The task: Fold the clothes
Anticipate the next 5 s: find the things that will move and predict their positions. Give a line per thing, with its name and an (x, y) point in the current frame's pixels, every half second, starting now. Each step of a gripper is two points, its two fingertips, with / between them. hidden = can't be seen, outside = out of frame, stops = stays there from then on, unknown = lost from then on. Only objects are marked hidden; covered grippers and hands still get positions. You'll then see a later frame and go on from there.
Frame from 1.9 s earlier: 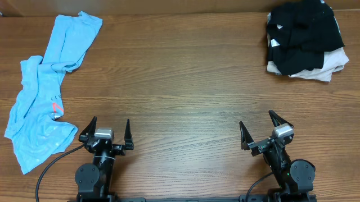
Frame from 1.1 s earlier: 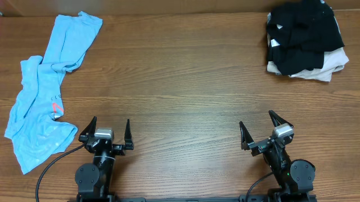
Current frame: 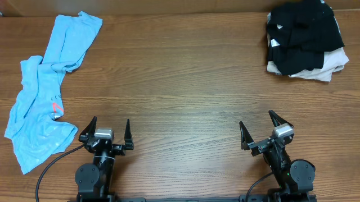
light blue t-shirt: (46, 93) (46, 93) (46, 93) (46, 93) (46, 93) (46, 93) (46, 93) (46, 93) (46, 93) (50, 91) (91, 67)
robot's left gripper: (96, 118)/(127, 119) (96, 117)/(127, 119) (90, 110)/(124, 114) (85, 89)/(120, 92) (91, 93)/(122, 93) (67, 125)/(87, 112) (57, 134)/(73, 123) (61, 129)/(74, 121) (70, 132)/(80, 126) (84, 125)/(84, 125) (117, 40)/(117, 40)
robot's right gripper: (240, 122)/(268, 111) (241, 121)/(269, 110) (244, 119)/(273, 105) (241, 101)/(269, 90) (223, 86)/(244, 78) (219, 88)/(238, 81) (220, 87)/(240, 80) (221, 87)/(241, 80) (222, 86)/(241, 80) (224, 86)/(239, 81) (224, 81)/(238, 77)

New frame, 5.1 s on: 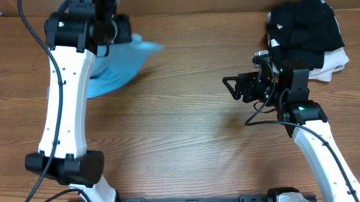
light blue t-shirt: (101, 62) (147, 52) (146, 47) (157, 40) (161, 41) (162, 40) (174, 42) (187, 72) (197, 110) (246, 112) (230, 102)
robot's left gripper: (124, 26)/(124, 26) (148, 1)/(148, 1) outside outside outside outside outside outside outside outside outside
robot's right gripper: (223, 80)/(237, 75) (215, 76)/(229, 69) (179, 88)/(191, 78) (163, 75)/(181, 65) (179, 63)/(197, 59) (193, 60)/(193, 60) (258, 27)/(258, 27) (303, 34)/(303, 34) (347, 33)/(347, 33) (274, 18)/(274, 18) (166, 33)/(166, 33)

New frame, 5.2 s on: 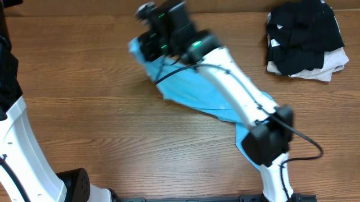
light blue t-shirt: (207, 95) (187, 107) (183, 109) (183, 109) (183, 109) (183, 109) (183, 109) (183, 109) (182, 103) (177, 93) (170, 84)
robot's left gripper: outside outside (95, 12)/(107, 15) (150, 69)/(160, 73) (146, 80)/(157, 85) (142, 81)/(156, 86) (145, 91)/(152, 94) (144, 85)/(144, 85) (137, 49)/(137, 49) outside (99, 2)/(100, 2)
robot's right gripper: (130, 49)/(130, 49) (92, 90)/(113, 75) (212, 26)/(235, 34) (237, 32)/(260, 41) (238, 33)/(261, 41) (238, 33)/(261, 41) (238, 32)/(261, 41) (238, 31)/(261, 39) (238, 36)/(260, 44) (226, 48)/(249, 53) (203, 67)/(222, 68)

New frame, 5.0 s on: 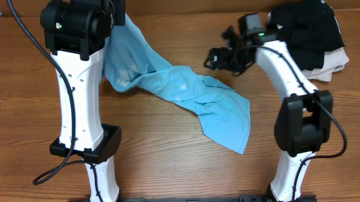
light blue t-shirt: (170, 84) (170, 84) (170, 84) (166, 84) (166, 75) (153, 70) (129, 72) (116, 75) (119, 80) (120, 82) (127, 79)
robot's left gripper: (99, 2)/(100, 2) (101, 3)/(101, 3) (102, 3)/(103, 3) (101, 2)/(101, 2) outside outside outside outside outside outside outside
robot's right gripper: (203, 67)/(222, 68) (179, 73)/(197, 68) (156, 69)/(175, 67) (165, 83)/(165, 83) (168, 83)/(169, 83) (216, 38)/(217, 38) (177, 74)/(192, 75) (172, 71)/(192, 69) (154, 84)/(170, 81) (152, 85)/(163, 82) (156, 90)/(156, 90)

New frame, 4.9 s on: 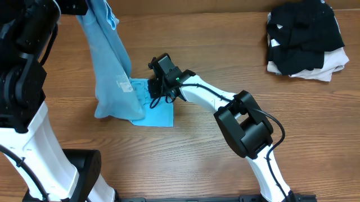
light blue t-shirt: (121, 83) (149, 62) (157, 73) (162, 83) (158, 88) (160, 93) stops
robot's left gripper: outside outside (72, 17)/(73, 17) (79, 36)/(79, 36) (74, 28)/(74, 28) (74, 26)/(74, 26) (76, 26)/(77, 26) stops
robot's right gripper: (153, 90)/(153, 90) (208, 41)/(208, 41) (231, 49)/(231, 49) (223, 86)/(223, 86) (184, 143)/(184, 143) (191, 119)/(209, 119) (212, 107)/(227, 109) (210, 110)/(214, 110) (223, 99)/(223, 99) (218, 110)/(226, 112) (208, 109)/(218, 111)

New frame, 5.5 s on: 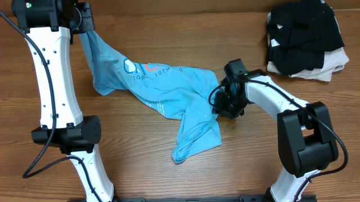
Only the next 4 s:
light blue t-shirt: (160, 93) (164, 86) (169, 56) (153, 46) (160, 89) (158, 101) (155, 95) (152, 89) (152, 90)
robot's left gripper: (78, 24)/(78, 24) (77, 17)/(77, 17) outside outside outside outside (43, 11)/(43, 11) (69, 11)/(71, 11) (56, 17)/(84, 11)
robot's right gripper: (214, 114)/(221, 116) (226, 100)/(226, 100) (286, 8)/(286, 8) outside outside (278, 40)/(279, 40) (243, 44)/(243, 44) (234, 23)/(236, 23) (233, 23)/(257, 27)

